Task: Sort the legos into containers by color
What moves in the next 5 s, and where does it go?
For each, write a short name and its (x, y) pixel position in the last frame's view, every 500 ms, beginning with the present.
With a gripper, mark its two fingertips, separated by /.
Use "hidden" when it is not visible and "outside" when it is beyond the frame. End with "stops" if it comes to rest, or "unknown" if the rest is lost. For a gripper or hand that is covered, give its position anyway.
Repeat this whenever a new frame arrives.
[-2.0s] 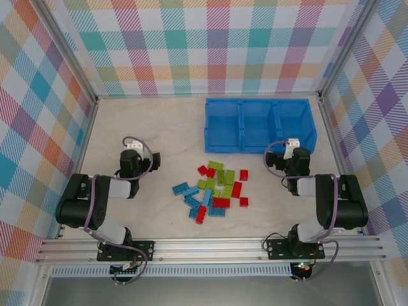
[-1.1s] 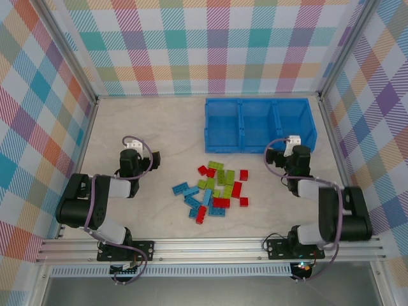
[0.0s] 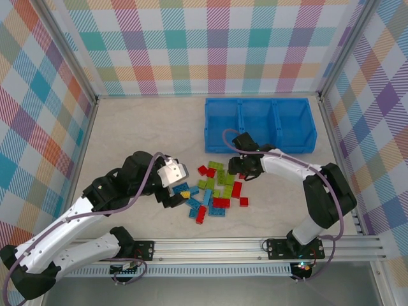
small red brick: (244, 175) hidden hidden hidden (286, 137) (286, 137) (286, 137) (286, 137) (286, 137) hidden (286, 137)
long blue brick: (180, 188) (180, 188) (180, 188) (180, 188) (181, 188) (181, 188) (182, 189) hidden hidden hidden (219, 119)
robot's left gripper: (178, 166)/(188, 192) (178, 174)/(186, 199) (176, 169)/(187, 195) (169, 163)/(184, 185) (168, 158)/(190, 163) (165, 188)/(185, 178) (173, 191)/(189, 184) (179, 176)/(191, 170) (211, 117)/(226, 113) (214, 115)/(233, 111) (189, 123)/(209, 124)
robot's right gripper: (234, 169)/(248, 170) (241, 171)/(247, 171) (279, 128)/(284, 130) (288, 131)/(296, 136) (259, 122)/(271, 127) (219, 166)/(233, 165) (218, 169)/(232, 167) (220, 164)/(235, 163) (230, 158)/(250, 156) (235, 158)/(256, 157) (234, 161)/(253, 162)

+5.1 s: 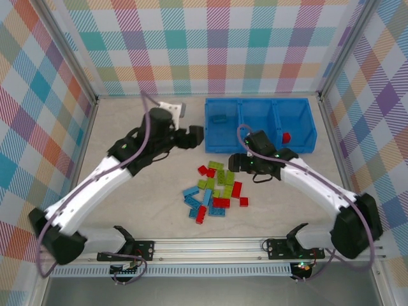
long green brick: (221, 177) (221, 177) (221, 177) (221, 177) hidden hidden (251, 132) stops
robot's left gripper: (181, 127)/(201, 130) (174, 172)/(187, 193) (171, 172)/(184, 194) (171, 173)/(183, 196) (171, 172)/(183, 195) (168, 170)/(182, 192) (168, 170)/(181, 193) (173, 175)/(184, 198) (175, 178)/(185, 201) (171, 171)/(184, 194) (165, 166)/(181, 187)
robot's right gripper: (232, 165)/(250, 166) (219, 175)/(228, 175) (215, 178)/(224, 178) (220, 174)/(226, 173) (260, 125)/(266, 126) (256, 118)/(266, 120) (241, 152)/(254, 153) (236, 200)/(250, 200) (242, 200)/(248, 200) (276, 150)/(281, 153) (295, 128)/(301, 134)

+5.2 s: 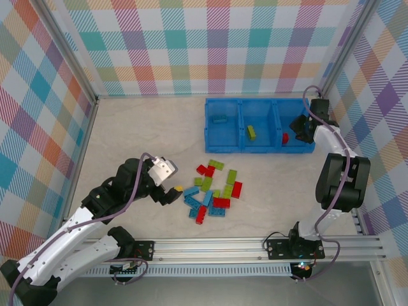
long blue brick: (191, 191) (191, 191) (191, 191) (190, 192) (188, 186) (196, 160) hidden (225, 131) (225, 131) (225, 131) hidden
robot's left gripper: (164, 165)/(180, 186) (164, 158)/(186, 169) (182, 182)/(200, 188) (186, 186)/(197, 191) (184, 185)/(188, 186) (207, 134)/(212, 135) (223, 120)/(232, 124) (210, 118)/(220, 122) (186, 171)/(194, 193) (179, 178)/(185, 203) (177, 176)/(183, 204)
robot's right gripper: (294, 126)/(301, 133) (247, 140)/(259, 145) (236, 163)/(251, 164) (238, 163)/(253, 164) (233, 166)/(247, 167) (238, 156)/(254, 156) (242, 156)/(259, 157) (240, 157)/(257, 159) (229, 173)/(244, 174) (227, 177)/(236, 177) (229, 158)/(235, 159)

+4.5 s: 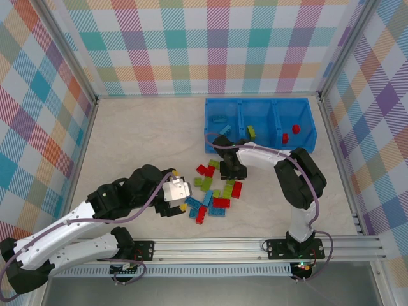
long green brick: (231, 177) hidden hidden (262, 133) (262, 133) (262, 133) (262, 133) (262, 133) (262, 133) (262, 133) hidden
small red brick: (210, 171) (210, 171) (210, 171) (210, 171) hidden hidden hidden hidden hidden (291, 136) (291, 136)
small red brick: (201, 170) (201, 170) (201, 170) (201, 170) (201, 170) (200, 168) (188, 156) (172, 138) (172, 138) hidden (172, 138)
robot's left gripper: (179, 178)/(185, 203) (177, 177)/(183, 204) (175, 174)/(183, 201) (175, 172)/(184, 198) (174, 173)/(183, 198) (175, 174)/(184, 199) (176, 174)/(185, 200) (175, 174)/(185, 199) (159, 150)/(180, 166) (159, 153)/(183, 157) (179, 174)/(200, 173)
robot's right gripper: (227, 177)/(236, 177) (229, 159)/(235, 160) (257, 114)/(263, 115) (254, 118)/(265, 120) (219, 147)/(231, 146) (207, 174)/(219, 174) (205, 173)/(216, 173) (214, 168)/(221, 168) (281, 125)/(287, 129) (287, 120)/(298, 129) (229, 148)/(246, 151)

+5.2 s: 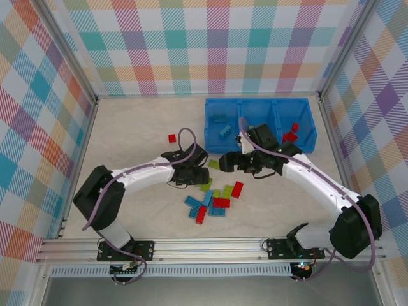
small green brick: (198, 182) hidden hidden hidden hidden (254, 126) stops
long green brick: (207, 184) (207, 184) (214, 180) (220, 179) (220, 179) (220, 179) (220, 179) hidden hidden (220, 179) (220, 179)
long red brick: (221, 203) (221, 203) (221, 203) (221, 203) (221, 203) (221, 203) (221, 203) (221, 202) (222, 202) hidden (293, 126)
robot's left gripper: (187, 179)/(204, 179) (190, 180)/(201, 180) (192, 180)/(199, 180) (215, 149)/(221, 149) (254, 114)/(263, 115) (250, 118)/(261, 121) (196, 139)/(211, 154) (174, 173)/(184, 198) (174, 175)/(183, 201) (171, 170)/(183, 196) (169, 170)/(182, 194)
robot's right gripper: (221, 166)/(238, 167) (222, 168)/(239, 169) (222, 168)/(240, 169) (232, 168)/(251, 169) (255, 164)/(277, 169) (254, 166)/(276, 171) (224, 193)/(245, 195) (207, 203)/(228, 202) (215, 202)/(229, 202) (264, 143)/(277, 150) (291, 118)/(304, 130)

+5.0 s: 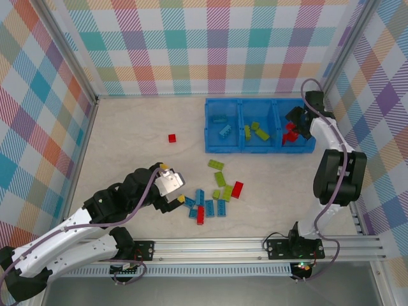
long green brick: (216, 164) (216, 164) hidden hidden hidden hidden hidden (266, 133) stops
robot's left gripper: (169, 170)/(182, 194) (165, 164)/(183, 184) (176, 160)/(200, 158) (204, 162)/(226, 165) (207, 162)/(224, 168) (210, 163)/(221, 167) (230, 137)/(243, 140) (250, 115)/(267, 122) (230, 118)/(248, 128) (188, 157)/(203, 179) (180, 171)/(196, 190)
robot's right gripper: (292, 118)/(304, 130) (276, 124)/(291, 138) (225, 158)/(245, 159) (238, 164)/(260, 168) (240, 165)/(262, 169) (240, 165)/(261, 170) (249, 161)/(269, 167) (258, 164)/(278, 173) (252, 169)/(273, 177) (234, 184)/(252, 191) (236, 185)/(242, 188)

